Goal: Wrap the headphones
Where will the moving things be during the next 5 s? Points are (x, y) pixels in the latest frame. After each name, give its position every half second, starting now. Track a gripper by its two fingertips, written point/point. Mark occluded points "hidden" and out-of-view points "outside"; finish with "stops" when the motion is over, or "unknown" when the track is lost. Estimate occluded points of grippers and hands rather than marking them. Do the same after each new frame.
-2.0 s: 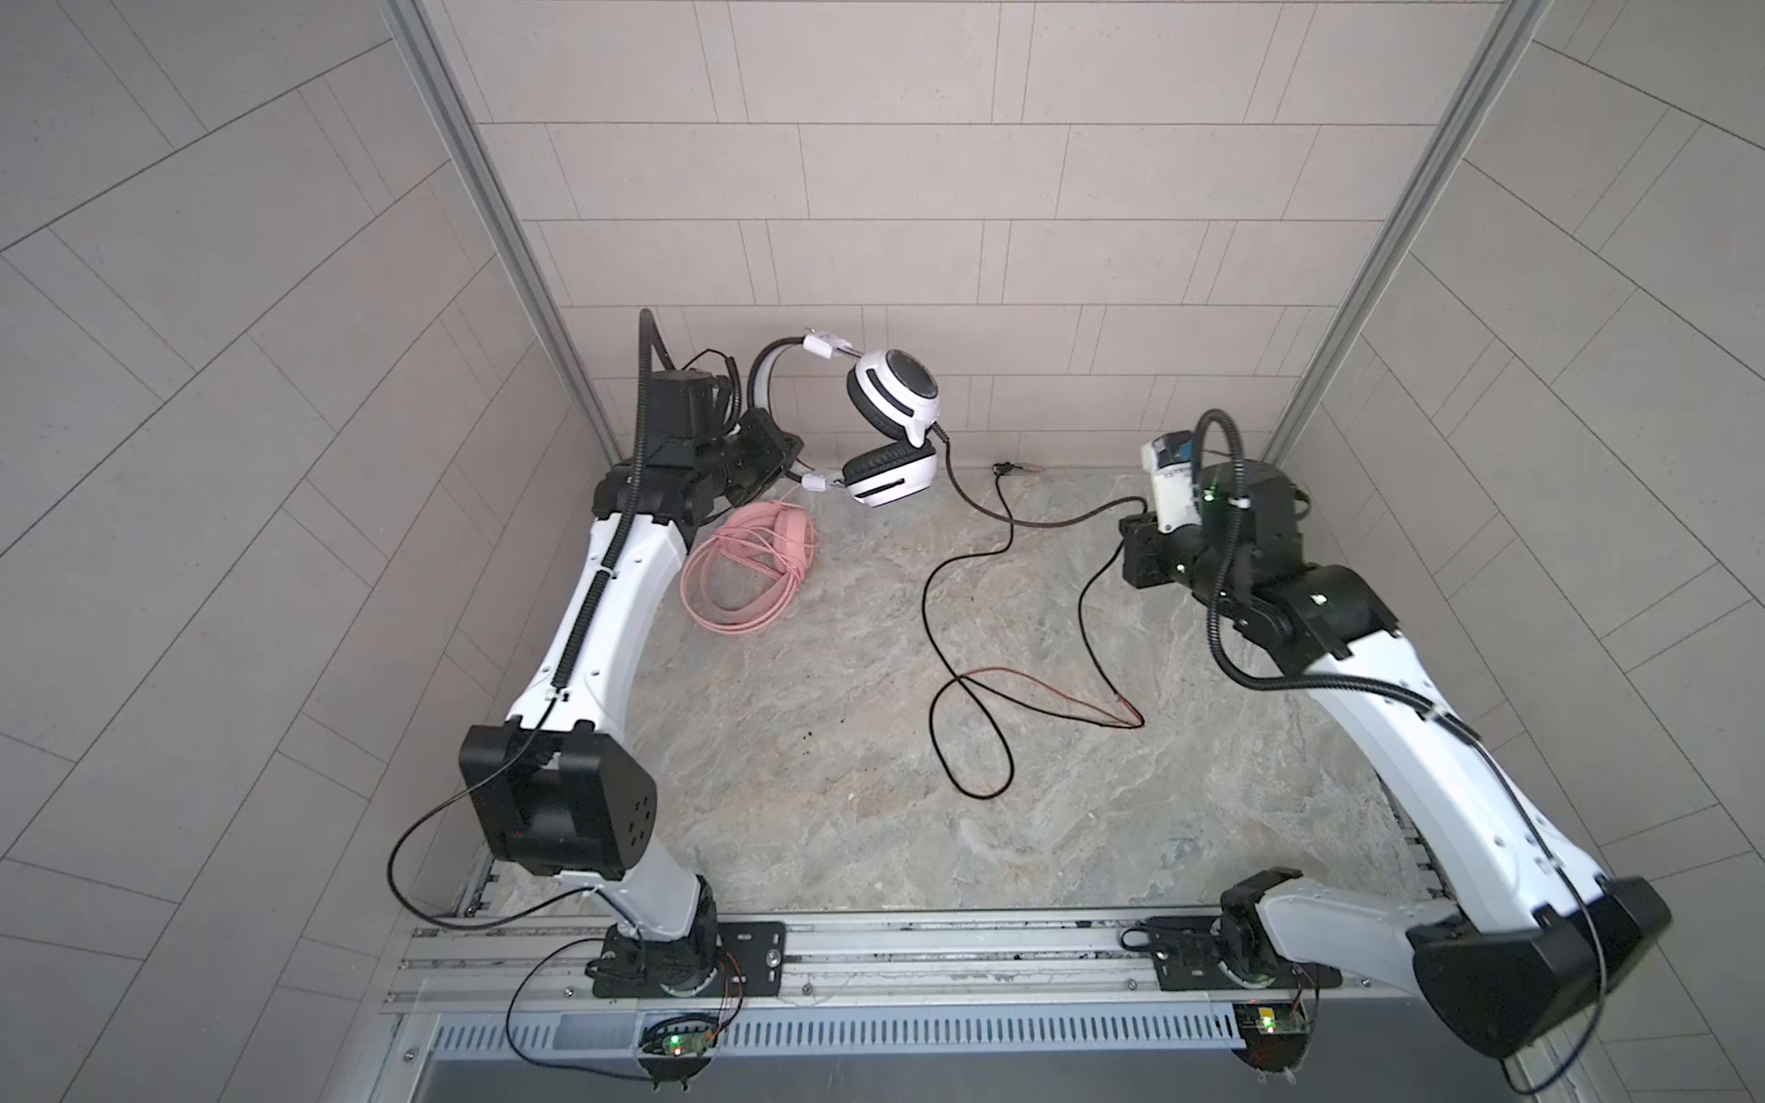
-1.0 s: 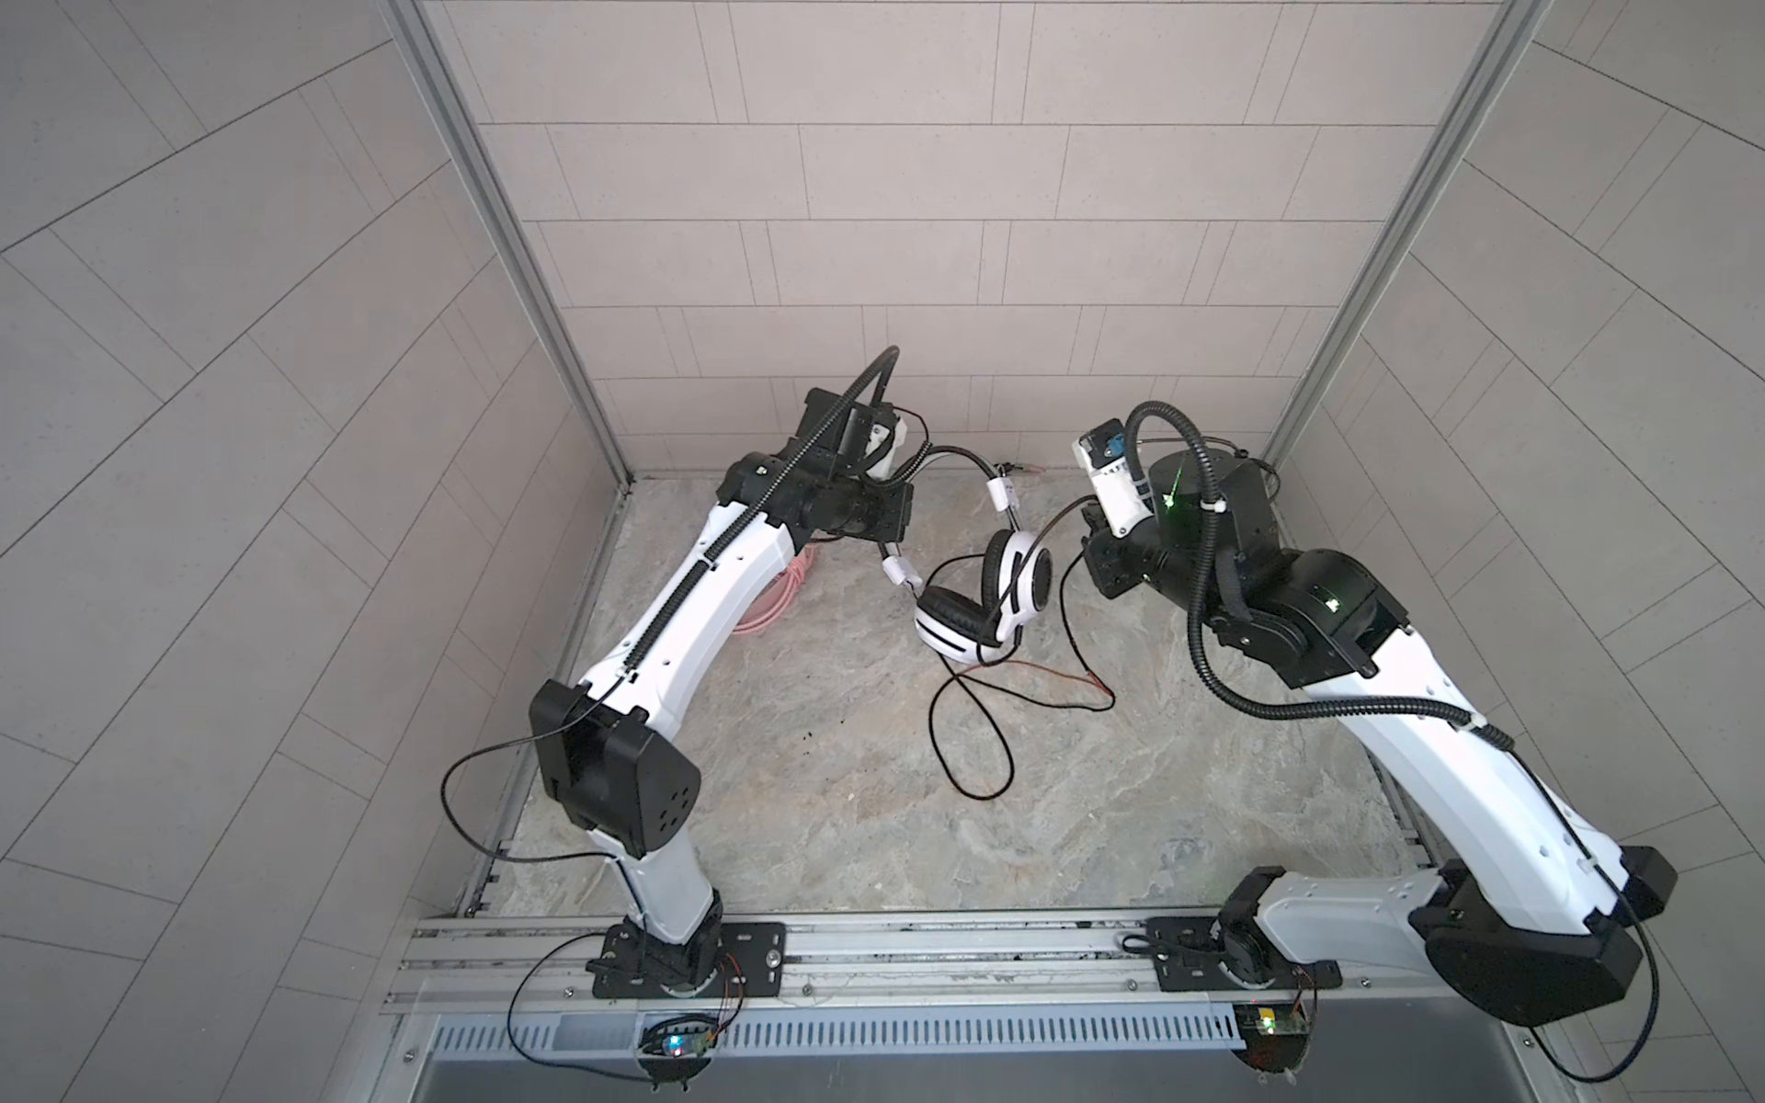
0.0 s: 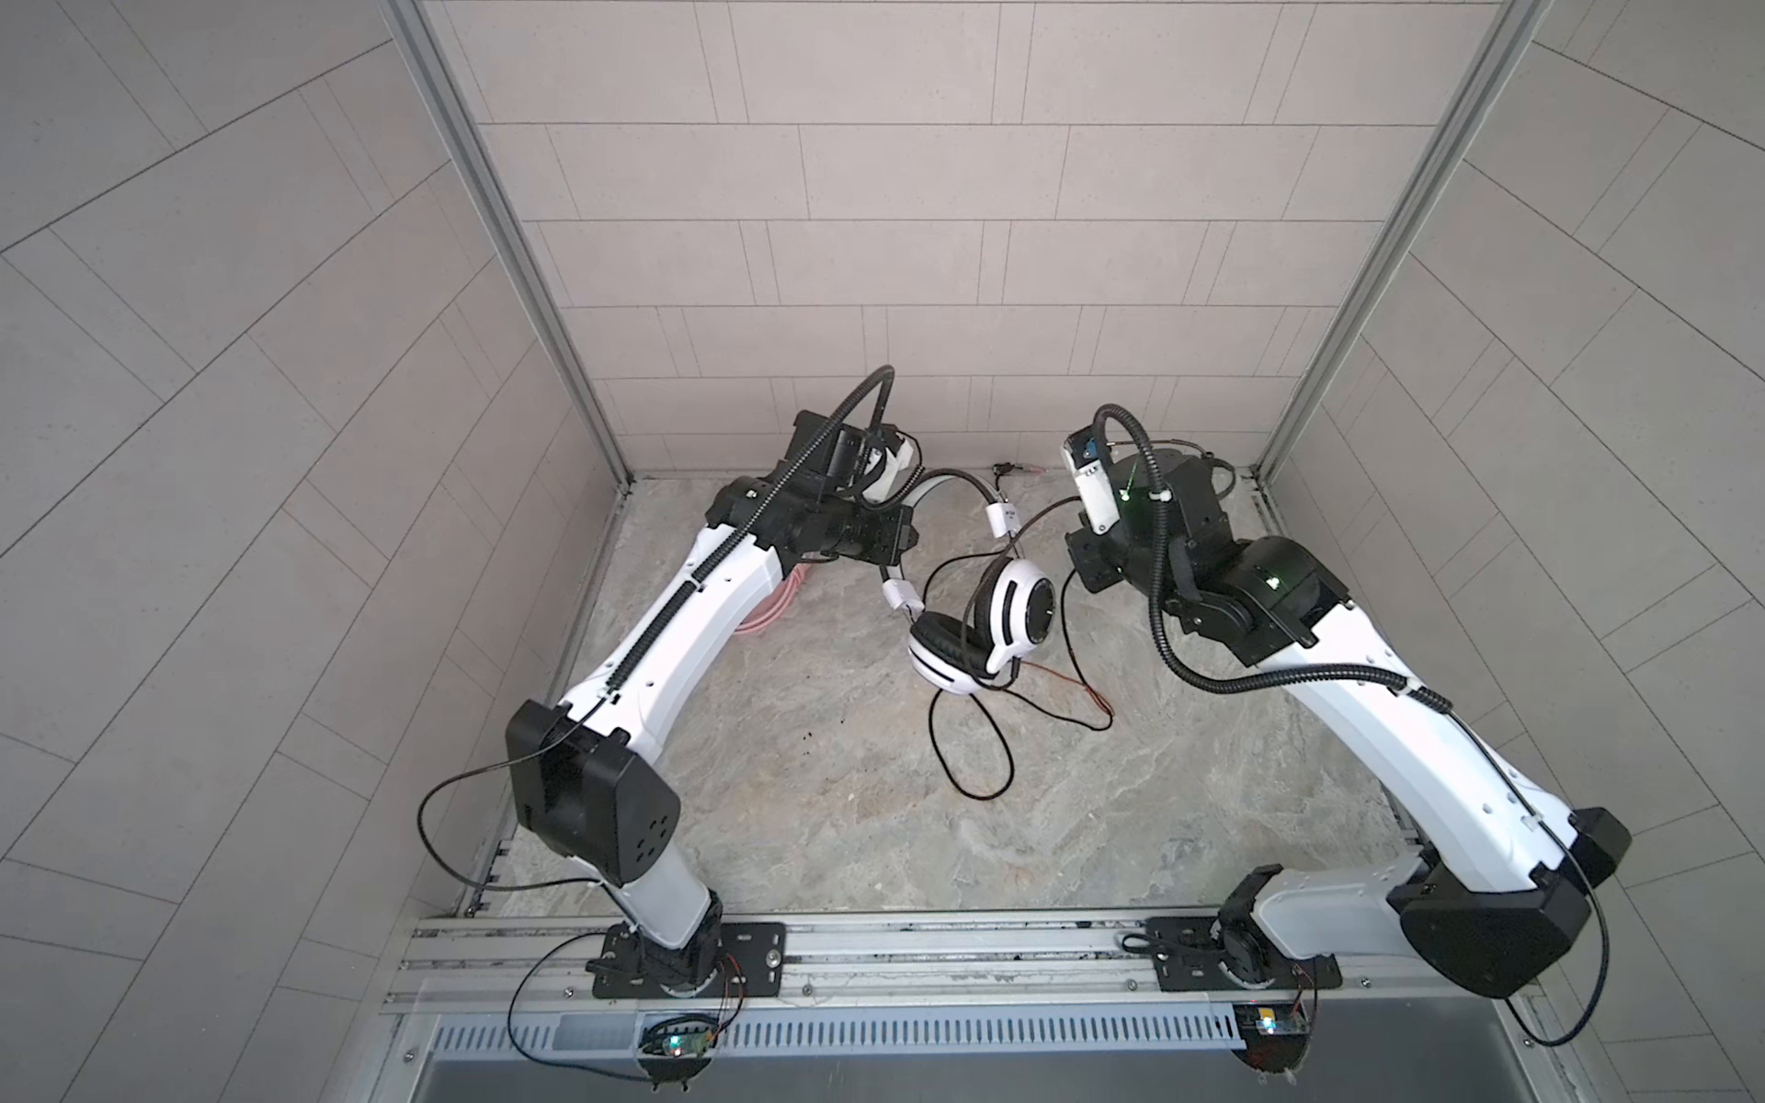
white and black wired headphones: (971, 590) (974, 601) (979, 596) (985, 612) (995, 606) (1009, 573) (1020, 538) (1004, 488) (965, 466) (948, 454) (945, 459)
left gripper: (891, 543)/(910, 535) (899, 554)/(918, 543) (910, 557)/(924, 546) (921, 568)/(935, 557) (938, 566)/(949, 555) (958, 538)/(967, 527) (962, 510)/(971, 499) (927, 485)/(938, 472) (869, 491)/(885, 480) stops
right gripper: (1070, 540)/(1081, 535) (1100, 529)/(1111, 521) (1059, 571)/(1062, 560) (1042, 502)/(1048, 491) (1018, 529)/(1021, 518) (989, 556)/(992, 545) (968, 598)/(971, 587) (932, 620)/(935, 612) (927, 654)/(929, 645) (908, 699)/(911, 688) (909, 714)/(915, 705)

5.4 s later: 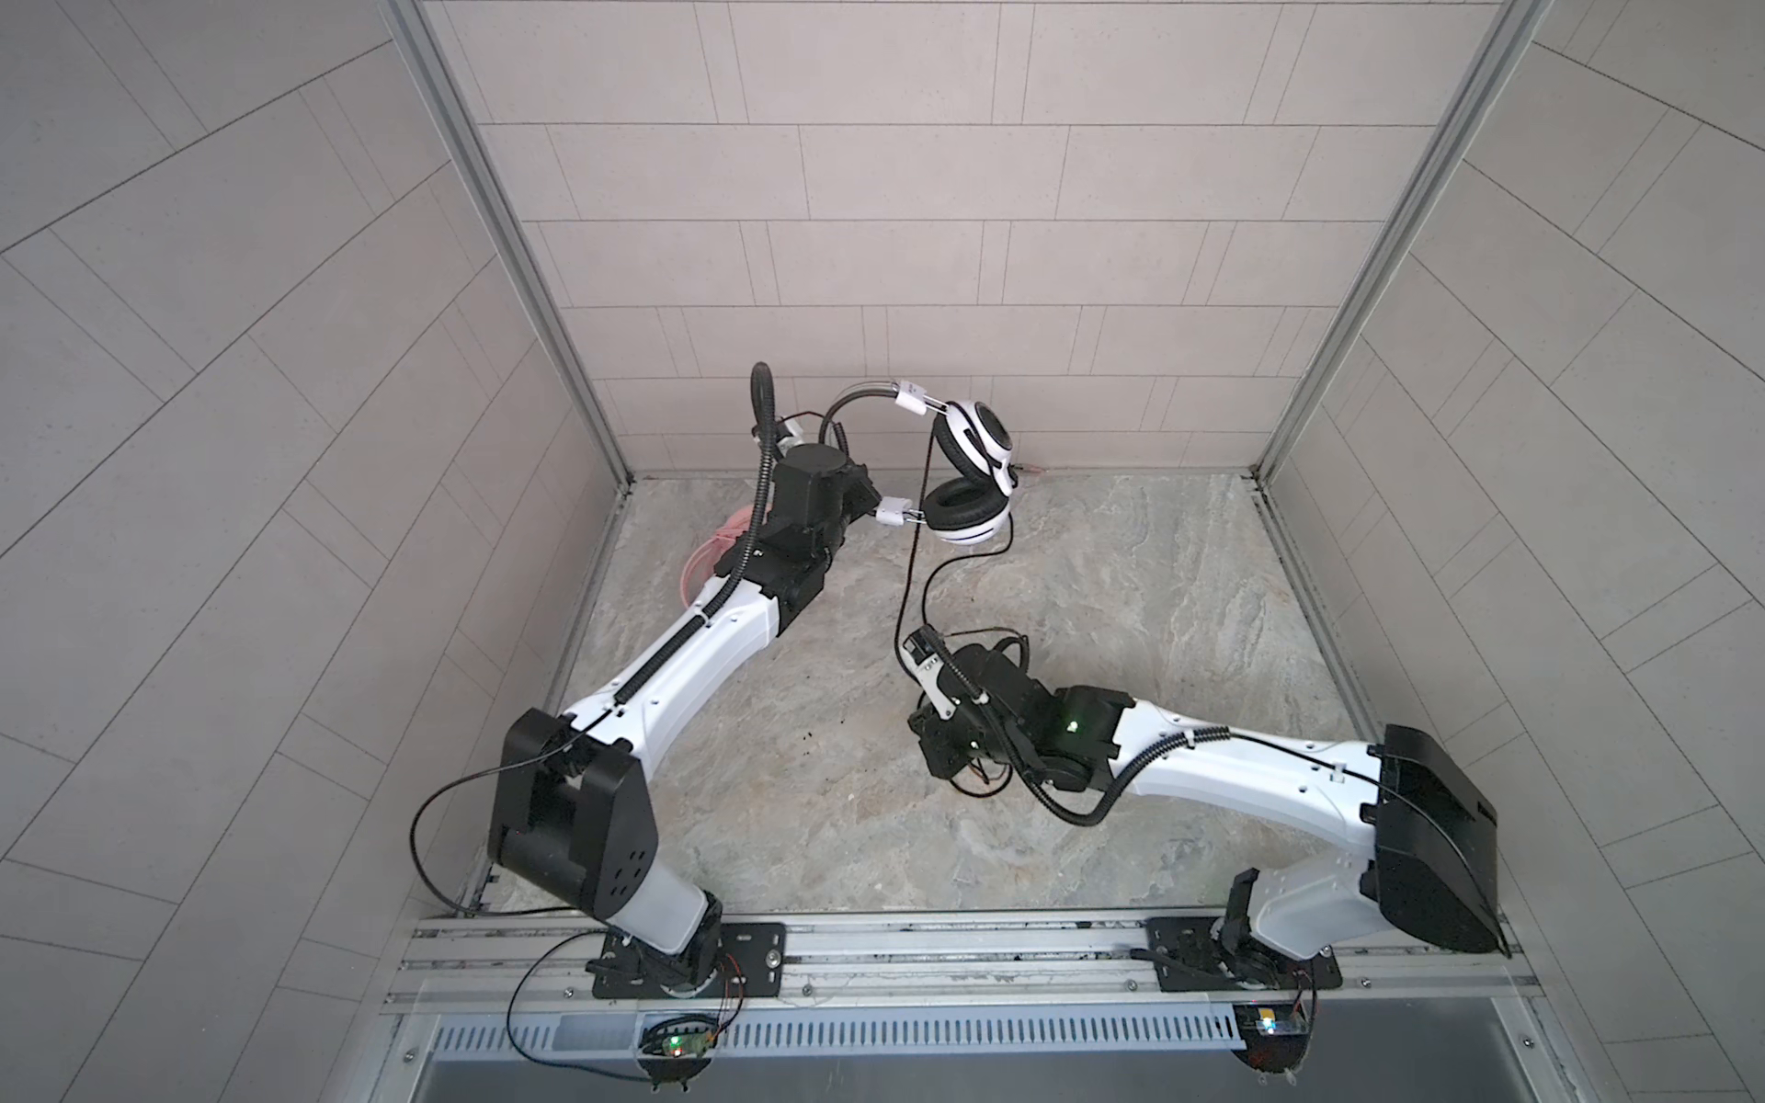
white and black wired headphones: (943, 463) (935, 499) (940, 542) (958, 597) (970, 620) (981, 612) (990, 593) (999, 559) (1001, 545) (997, 523) (962, 482)
left gripper: (855, 491)/(872, 480) (848, 508)/(865, 500) (857, 536)/(876, 528) (868, 566)/(887, 558) (882, 572)/(903, 562) (904, 560)/(921, 549) (928, 543)/(941, 531) (946, 510)/(955, 499) (949, 495)/(959, 484) (941, 476)/(952, 465) (885, 471)/(898, 458)
right gripper: (910, 725)/(918, 717) (945, 663)/(954, 654) (1001, 625)/(1012, 617) (1040, 579)/(1051, 571) (1055, 551)/(1066, 542) (1042, 538)/(1050, 529) (1018, 531)/(1022, 521) (977, 538)/(980, 527) (923, 568)/(926, 557) (889, 610)/(892, 598) (897, 658)/(900, 647)

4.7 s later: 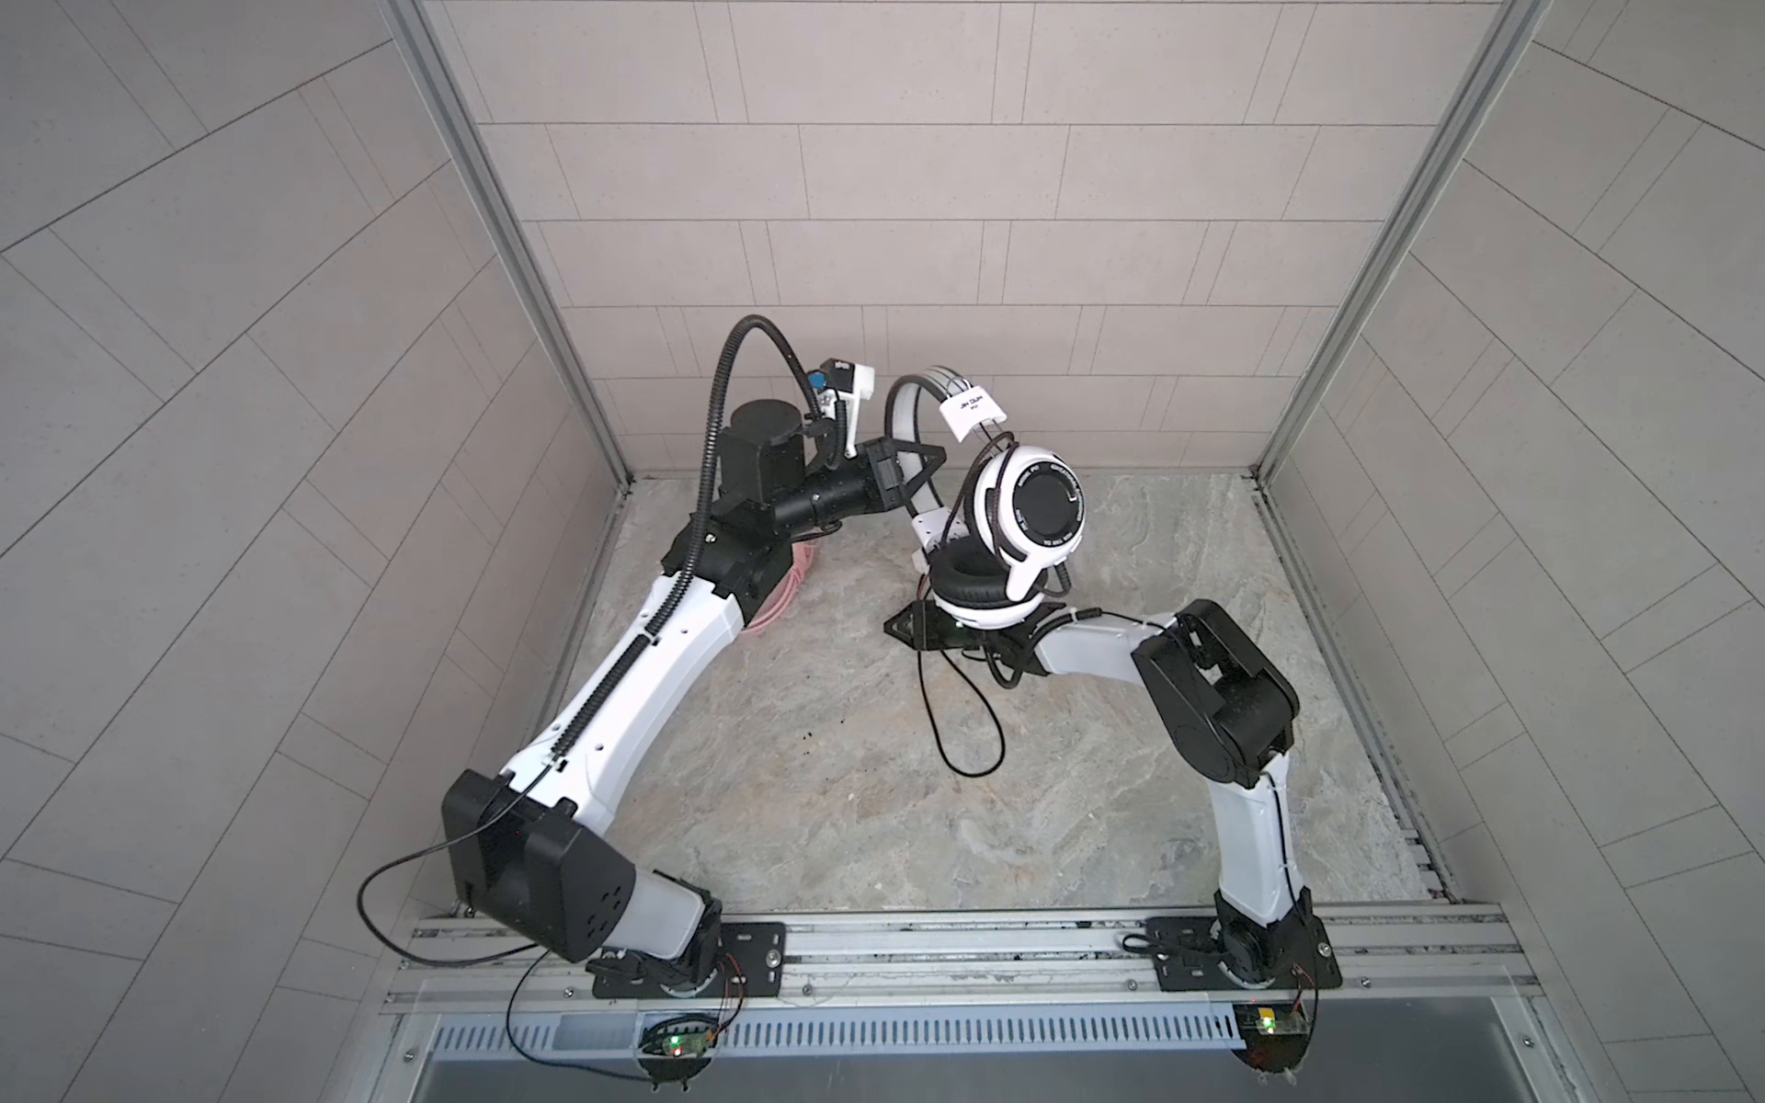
white and black wired headphones: (993, 507) (935, 459) (914, 458) (901, 468) (892, 489) (901, 518) (923, 546) (944, 590) (953, 600) (956, 589) (964, 570)
left gripper: (935, 463)/(946, 452) (841, 477)/(856, 464) (817, 485)/(834, 472) (811, 492)/(828, 480) (811, 504)/(827, 494) (826, 527)/(843, 519) (844, 542)/(864, 534) (853, 564)/(875, 555) (863, 562)/(883, 552) (872, 546)/(890, 536) (902, 525)/(916, 512)
right gripper: (882, 631)/(885, 620) (910, 682)/(913, 671) (908, 710)/(913, 699) (899, 731)/(906, 722) (908, 727)/(917, 719) (952, 666)/(963, 657) (997, 587)/(1008, 579) (1052, 509)/(1063, 501) (1062, 513)/(1072, 504) (1066, 527)/(1075, 516) (1025, 520)/(1031, 509)

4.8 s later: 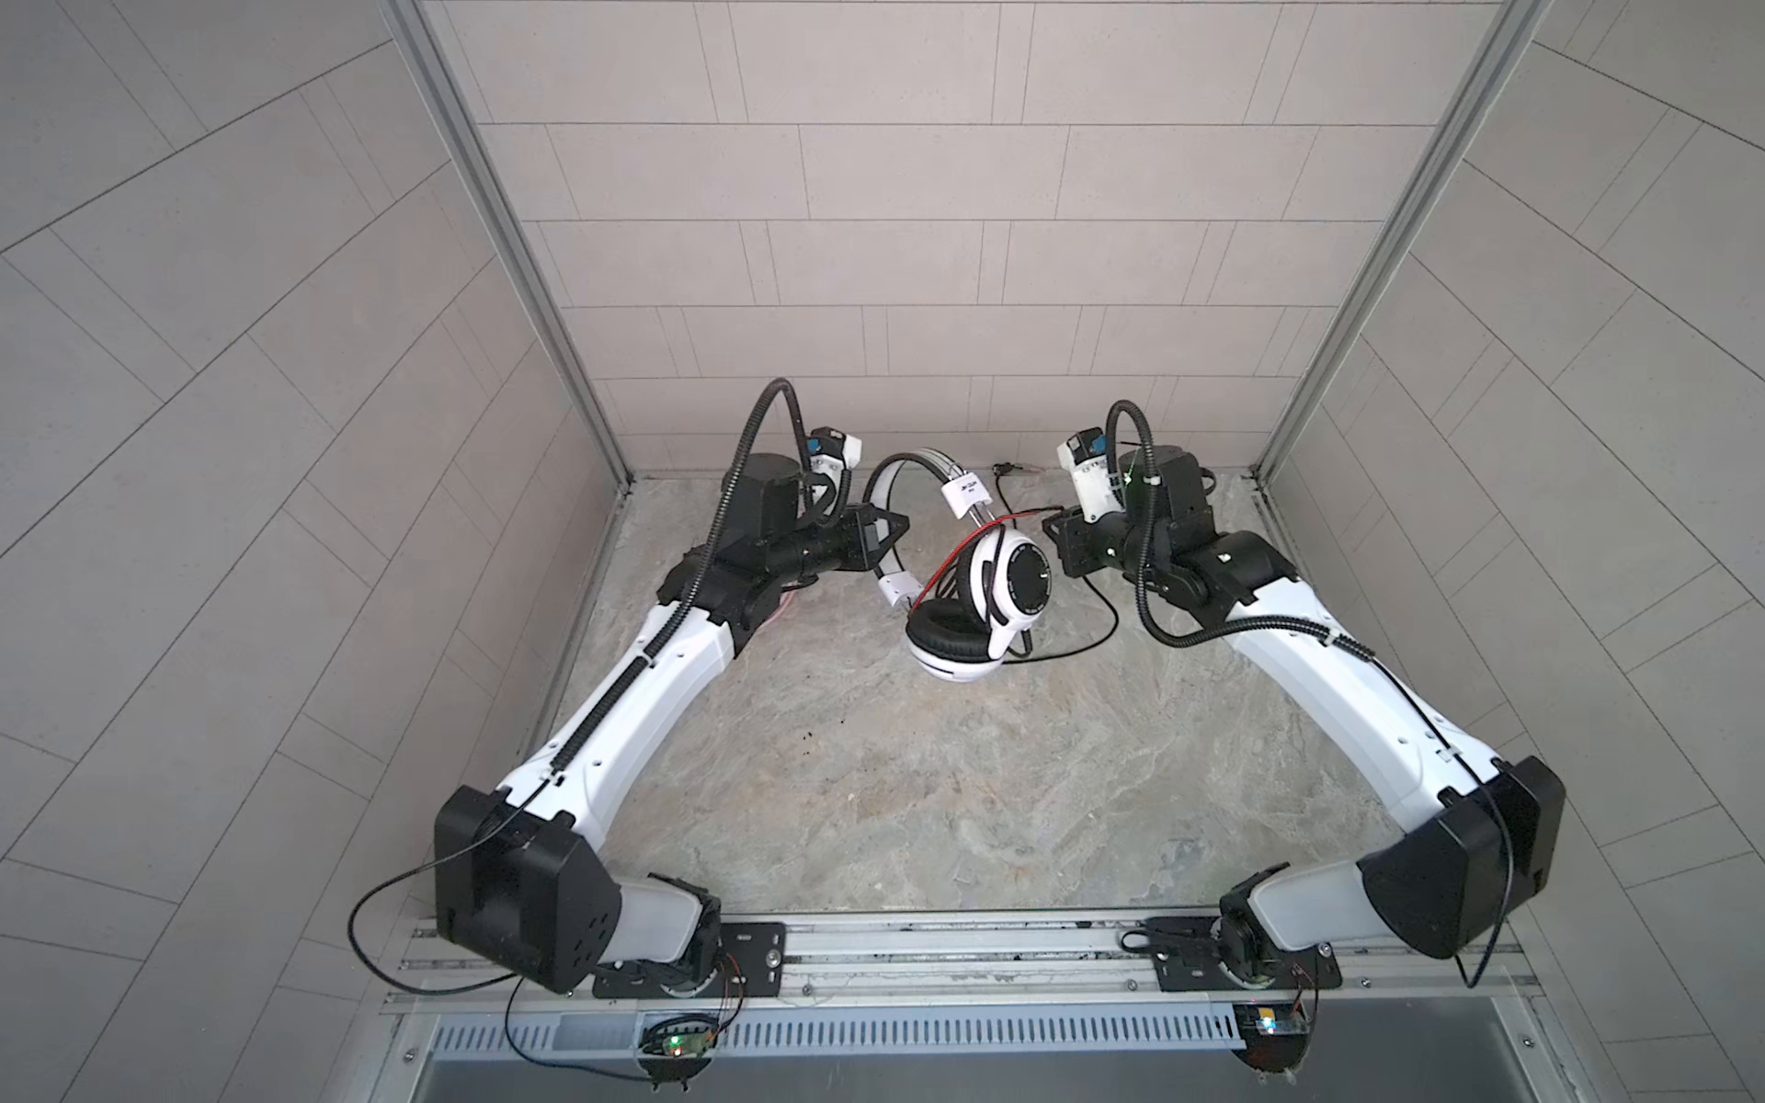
white and black wired headphones: (962, 576) (966, 561) (969, 543) (967, 504) (956, 429) (912, 392) (909, 427) (938, 510) (942, 538) (946, 509) (949, 471)
left gripper: (896, 532)/(910, 518) (912, 515)/(924, 503) (921, 498)/(932, 487) (912, 470)/(923, 457) (876, 425)/(892, 411) (816, 425)/(832, 411) (819, 465)/(836, 454) (862, 518)/(882, 510) (858, 530)/(878, 522) (848, 509)/(867, 499) (838, 483)/(857, 472)
right gripper: (1042, 527)/(1048, 516) (999, 509)/(1005, 498) (967, 498)/(972, 487) (950, 528)/(953, 517) (915, 579)/(918, 570) (890, 647)/(895, 636) (907, 668)/(916, 660) (985, 641)/(995, 632) (1040, 592)/(1048, 581) (1009, 611)/(1015, 600) (959, 632)/(962, 621)

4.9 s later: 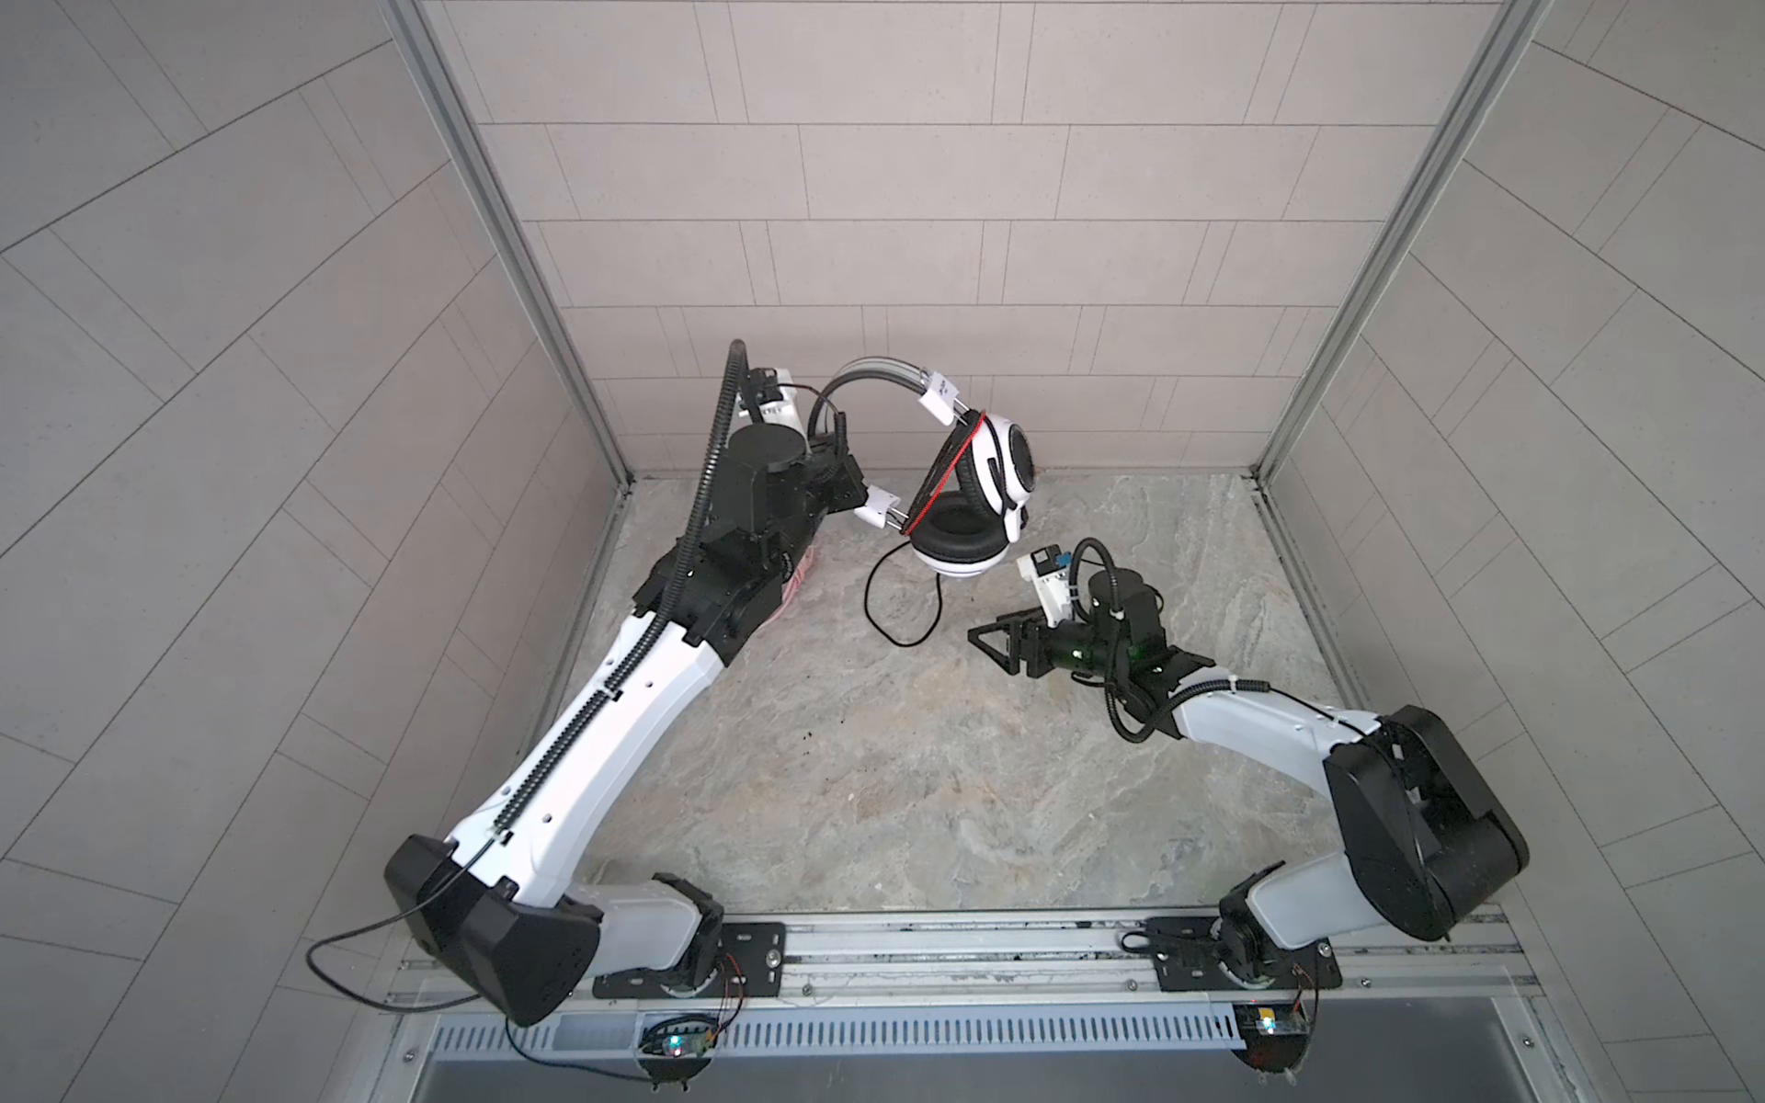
white and black wired headphones: (949, 474) (952, 457) (953, 445) (946, 450) (939, 455) (937, 491) (950, 564) (970, 597) (982, 594) (995, 588) (998, 564)
left gripper: (838, 485)/(858, 474) (835, 472)/(855, 461) (834, 461)/(853, 450) (840, 465)/(858, 455) (846, 469)/(863, 460) (856, 496)/(874, 488) (874, 549)/(893, 540) (887, 569)/(906, 560) (898, 558)/(916, 547) (929, 544)/(942, 533) (940, 518)/(952, 507)
right gripper: (968, 640)/(971, 629) (922, 603)/(925, 592) (886, 581)/(889, 570) (889, 620)/(894, 609) (892, 658)/(899, 647) (930, 658)/(939, 648) (1002, 601)/(1013, 593) (1047, 552)/(1058, 544) (1079, 519)/(1089, 510) (1051, 513)/(1056, 502) (1020, 521)/(1023, 510)

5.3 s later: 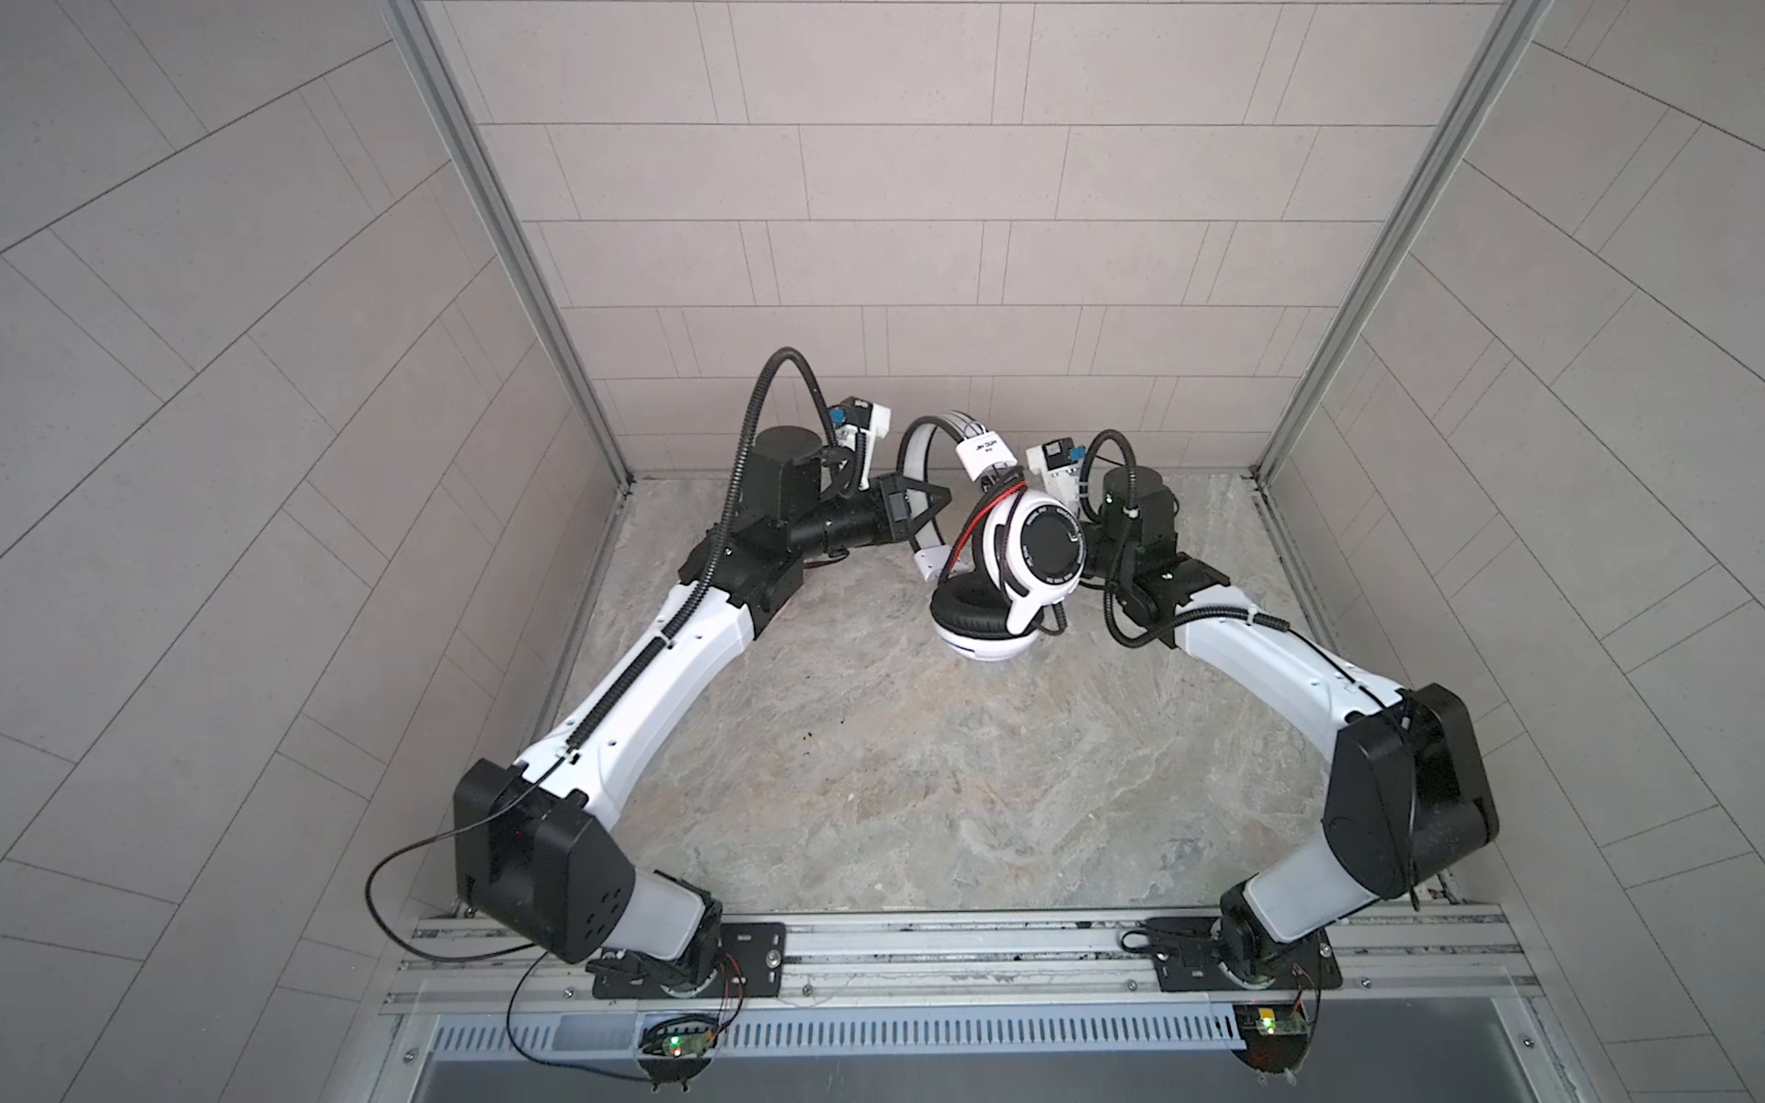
white and black wired headphones: (998, 546) (1002, 516) (993, 466) (975, 421) (958, 413) (951, 459) (948, 544) (940, 620) (938, 604) (937, 580) (933, 558)
left gripper: (940, 502)/(952, 491) (942, 482)/(953, 471) (916, 449)/(929, 438) (887, 425)/(904, 411) (863, 427)/(880, 413) (860, 472)/(878, 462) (865, 534)/(884, 526) (857, 583)/(876, 575) (843, 572)/(862, 564) (837, 555)/(856, 546) (830, 543)/(849, 532)
right gripper: (1004, 532)/(1007, 521) (980, 556)/(983, 545) (927, 593)/(929, 585) (889, 645)/(891, 635) (867, 681)/(867, 670) (903, 630)/(903, 619) (982, 544)/(982, 534) (1057, 502)/(1058, 494) (1056, 646)/(1062, 639) (1078, 728)/(1093, 726) (1074, 730)/(1087, 727)

